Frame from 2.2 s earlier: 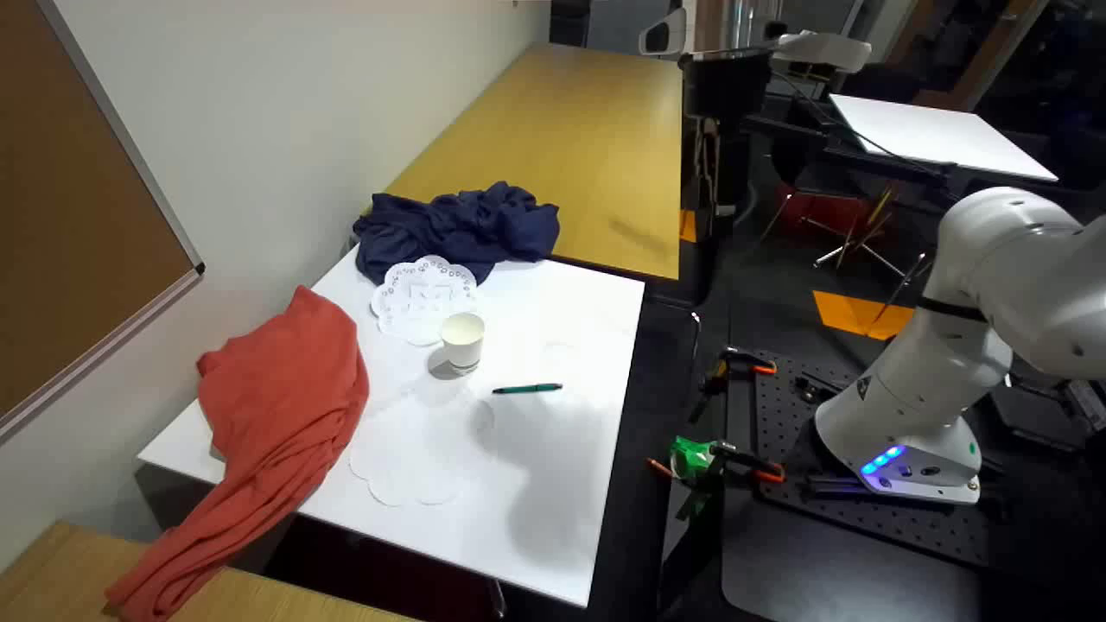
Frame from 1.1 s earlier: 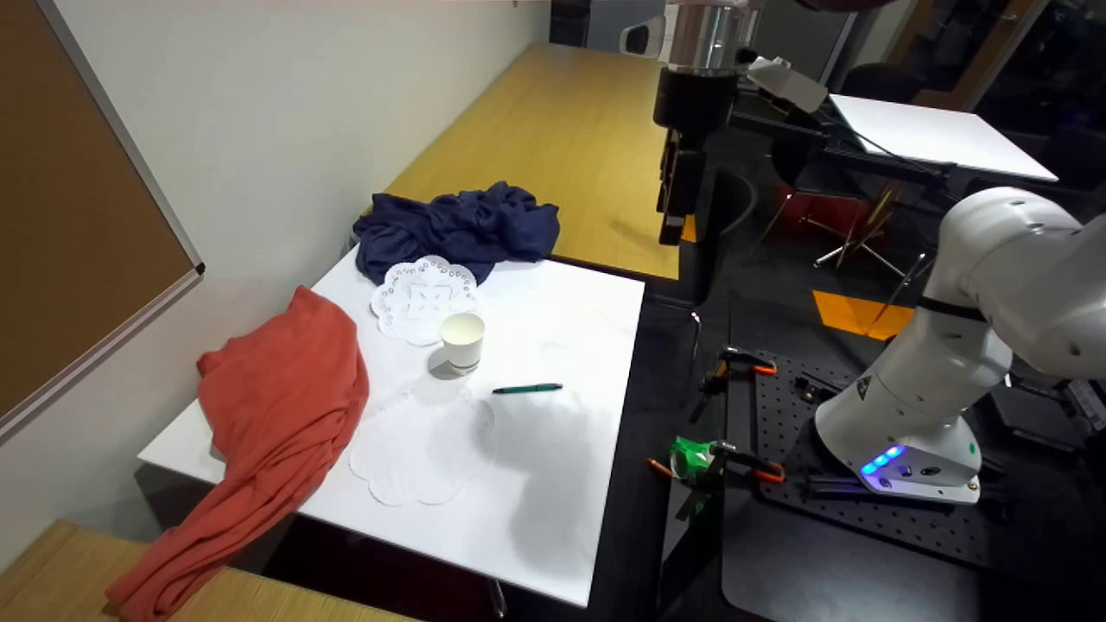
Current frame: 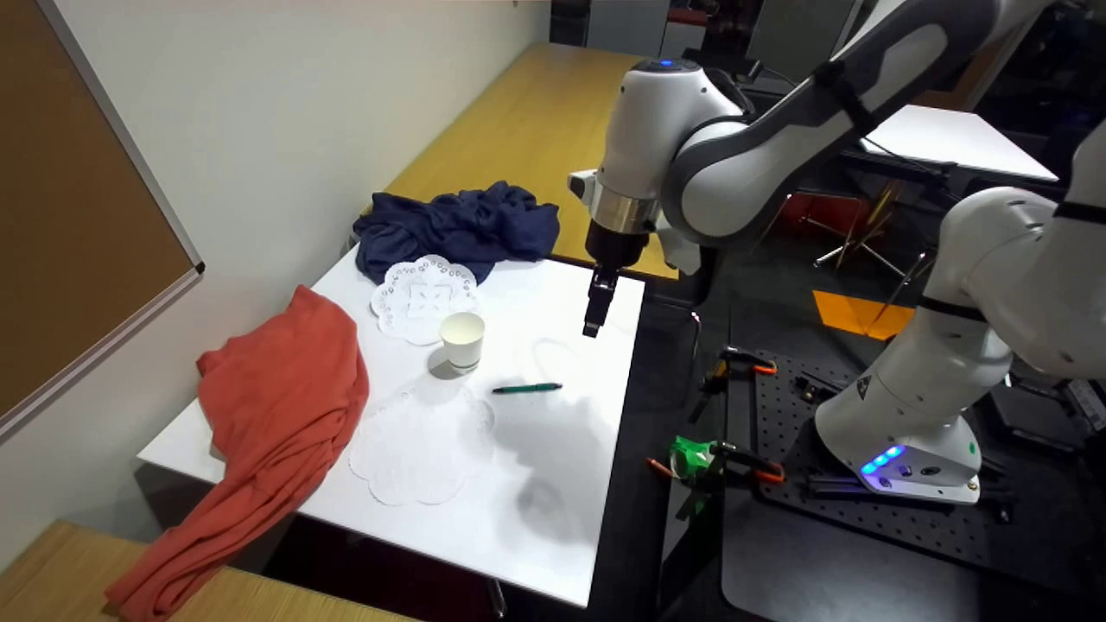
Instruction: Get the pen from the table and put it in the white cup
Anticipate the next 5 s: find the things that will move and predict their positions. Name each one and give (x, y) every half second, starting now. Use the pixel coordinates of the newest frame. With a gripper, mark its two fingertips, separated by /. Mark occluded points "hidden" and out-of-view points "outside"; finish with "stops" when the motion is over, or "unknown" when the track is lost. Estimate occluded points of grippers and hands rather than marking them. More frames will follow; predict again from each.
gripper: (596, 297)/(589, 332) (577, 325)/(569, 361) (560, 332)/(557, 369) (556, 334)/(553, 371) (538, 345)/(536, 383) (527, 354)/(526, 392) (518, 363)/(520, 400) (519, 365)/(522, 401) (519, 377)/(520, 400) (516, 389)/(516, 394) (513, 372)/(513, 376)

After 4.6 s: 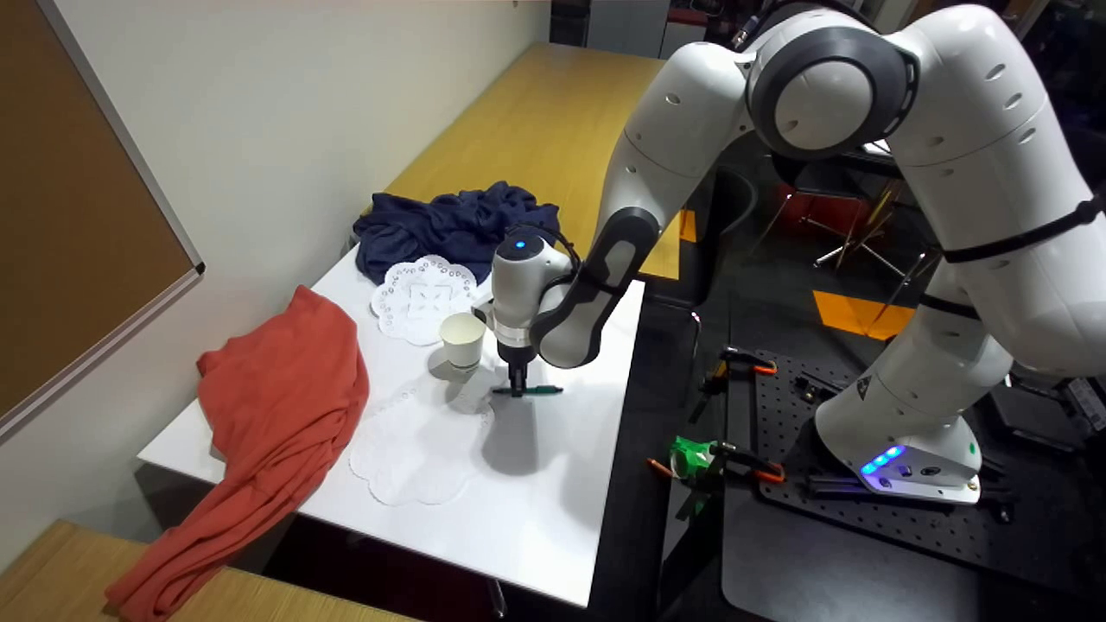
green pen: (527, 390) (528, 362) (536, 329) (532, 309) (530, 305) (527, 303) (517, 290) hidden hidden hidden hidden
gripper: (516, 389)/(517, 393) (513, 364)/(513, 368) (524, 327)/(523, 331) (521, 301)/(520, 306) (515, 301)/(513, 305) (514, 298)/(512, 302) (508, 280)/(504, 284) (489, 265)/(484, 268) (492, 256)/(486, 258) (498, 251)/(492, 253) (482, 237)/(476, 238)

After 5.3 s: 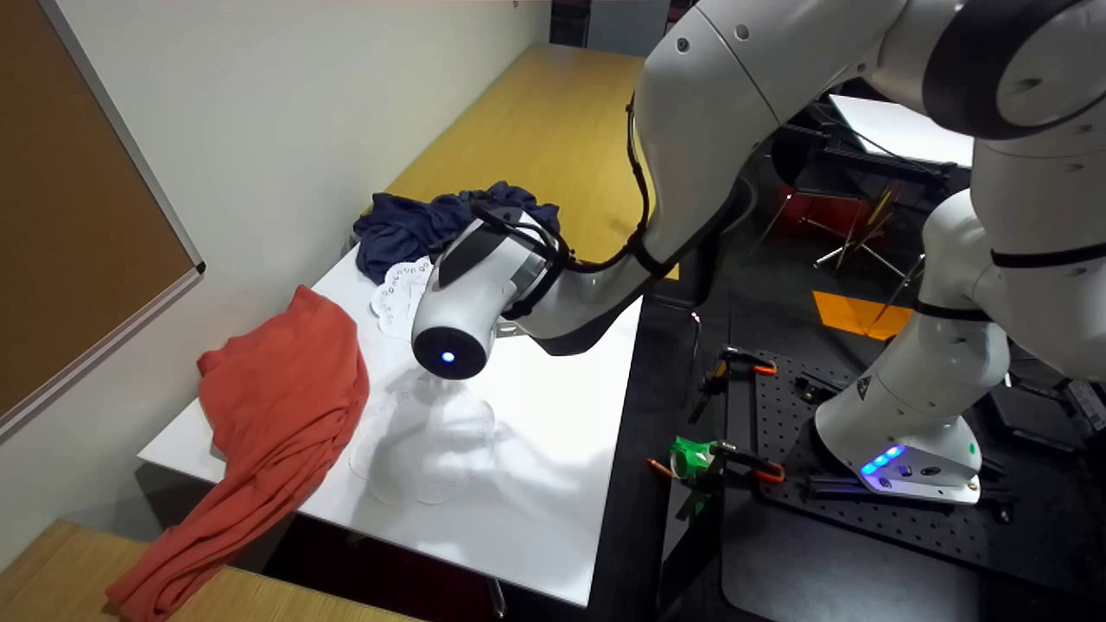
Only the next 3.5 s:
green pen: hidden (468, 265) (458, 284) (454, 297) (455, 306) (456, 317) (456, 321) hidden
gripper: (479, 233)/(473, 234) (472, 247)/(465, 247) (465, 261)/(458, 262) (459, 279)/(453, 279) (459, 294)/(453, 295) (459, 306)/(453, 306) (463, 310)/(450, 312) (472, 308)/(434, 312)

